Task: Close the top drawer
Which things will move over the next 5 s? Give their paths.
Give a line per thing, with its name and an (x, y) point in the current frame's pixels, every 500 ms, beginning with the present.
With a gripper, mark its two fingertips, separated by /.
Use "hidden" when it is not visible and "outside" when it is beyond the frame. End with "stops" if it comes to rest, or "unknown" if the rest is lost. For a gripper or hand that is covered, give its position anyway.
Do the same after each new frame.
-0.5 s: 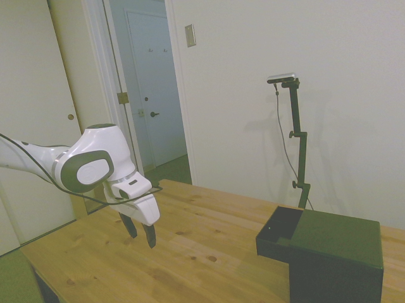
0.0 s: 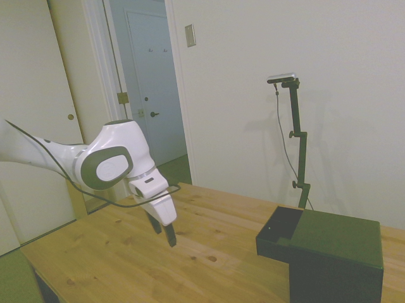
black top drawer: (301, 238) (301, 238) (301, 238) (301, 238) (301, 238) (301, 238) (301, 238) (310, 240) (324, 243) (334, 245) (336, 246)
gripper: (172, 242)/(159, 231) (229, 244)/(218, 227) (240, 240)/(230, 223) (240, 238)/(233, 224) (240, 236)/(238, 229) (244, 236)/(244, 236) (257, 238)/(257, 238) (268, 238)/(268, 238) (281, 245)/(281, 245) (287, 249)/(287, 249) (289, 249)/(289, 249)

